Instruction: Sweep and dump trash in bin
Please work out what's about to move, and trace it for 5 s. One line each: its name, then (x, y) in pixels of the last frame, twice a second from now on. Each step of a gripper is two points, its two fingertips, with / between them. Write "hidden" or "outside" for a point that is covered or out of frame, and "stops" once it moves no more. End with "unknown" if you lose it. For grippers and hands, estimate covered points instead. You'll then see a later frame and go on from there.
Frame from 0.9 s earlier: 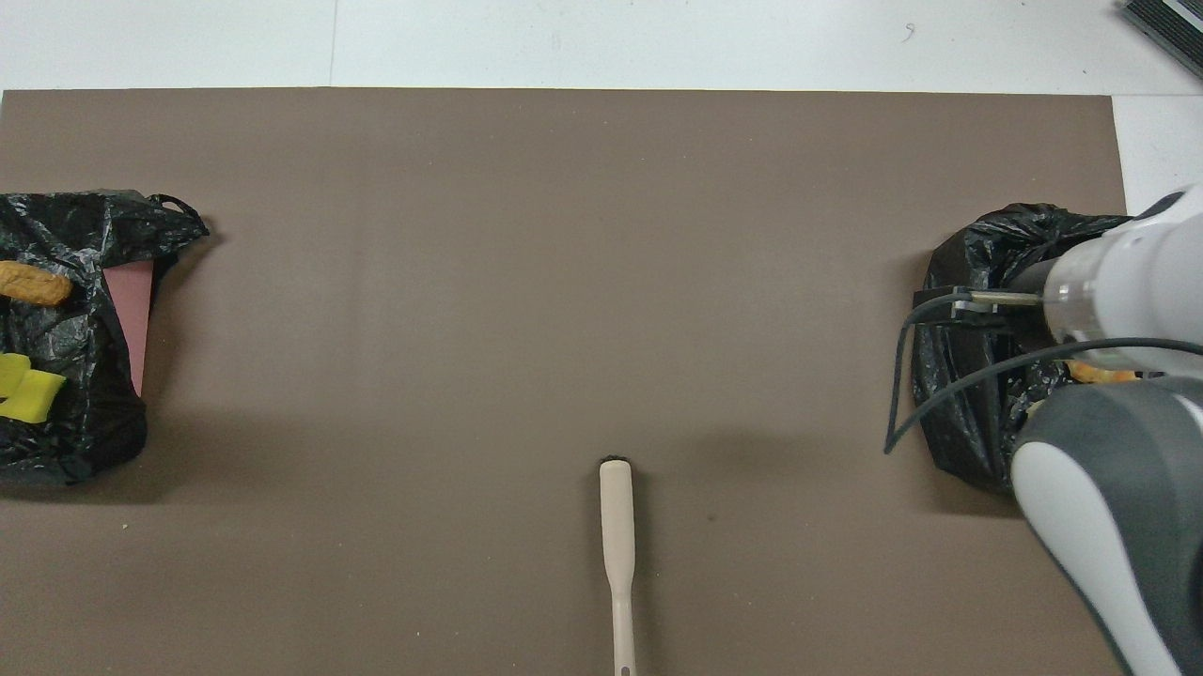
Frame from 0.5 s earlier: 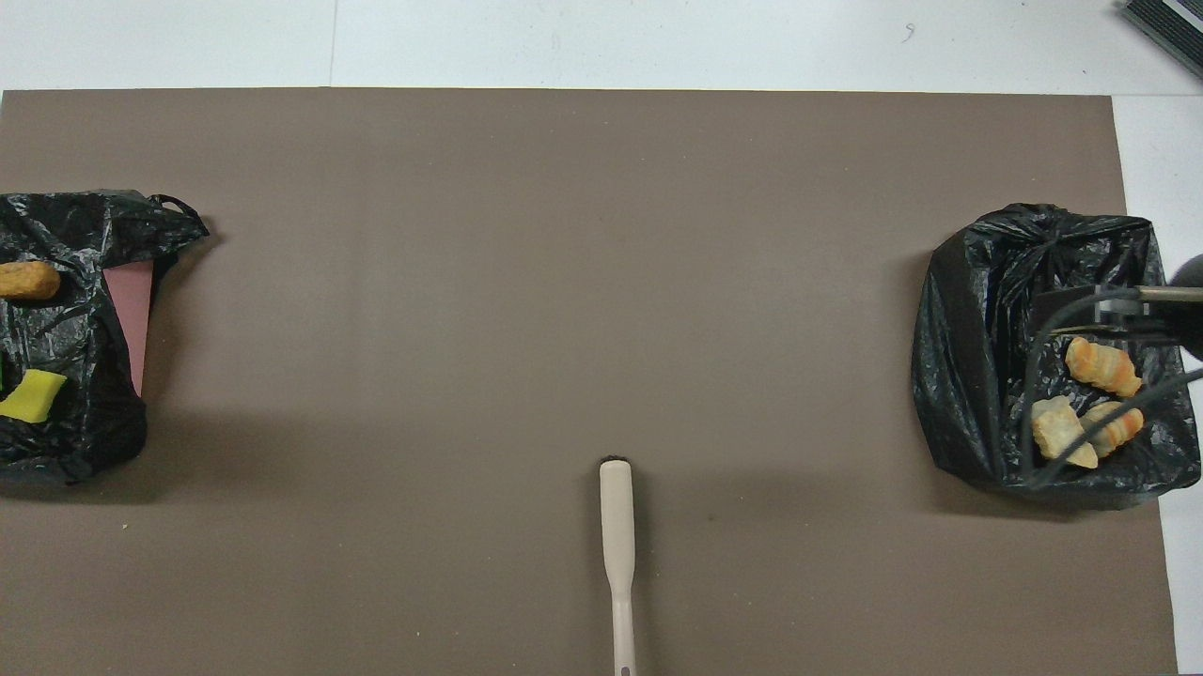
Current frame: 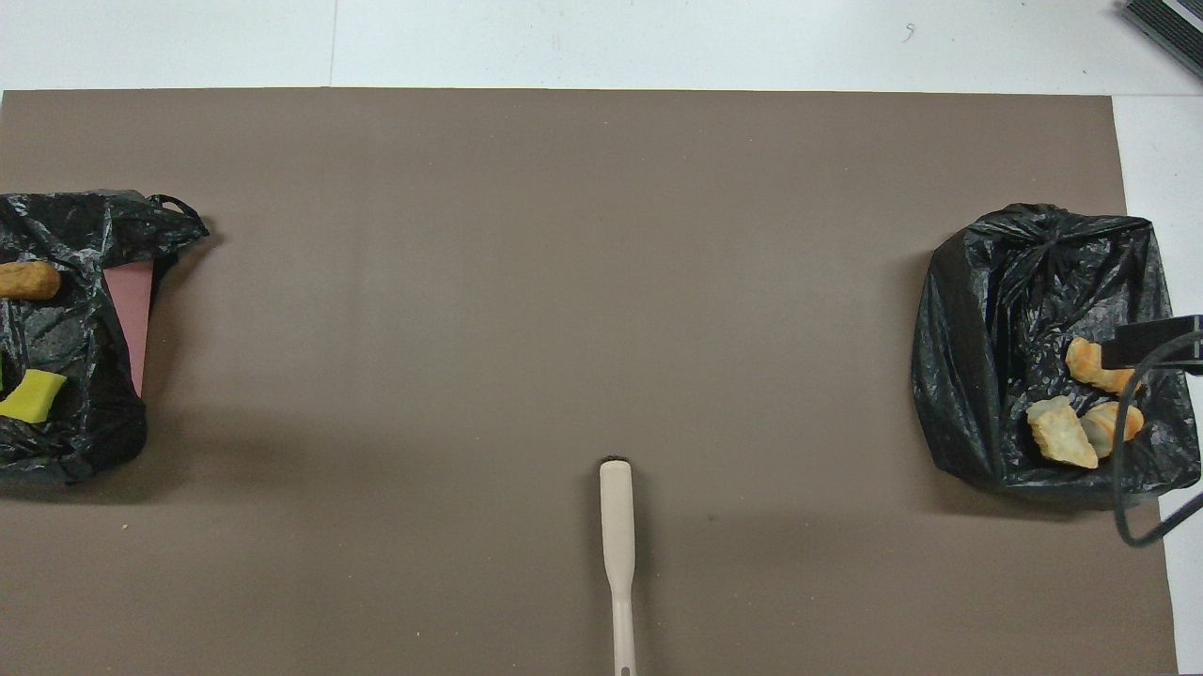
beige dustpan: hidden (31, 276) (181, 242) (345, 235) (456, 236) (530, 233) (571, 237) (577, 244) stops
robot's left gripper: outside outside (44, 326)/(18, 303) (290, 345)/(259, 338) (449, 341)/(419, 340) (543, 324)/(518, 325) (584, 312)/(555, 314) (581, 294)/(510, 304) (444, 247)/(365, 261) (299, 249)/(213, 247) (168, 261)/(76, 263)

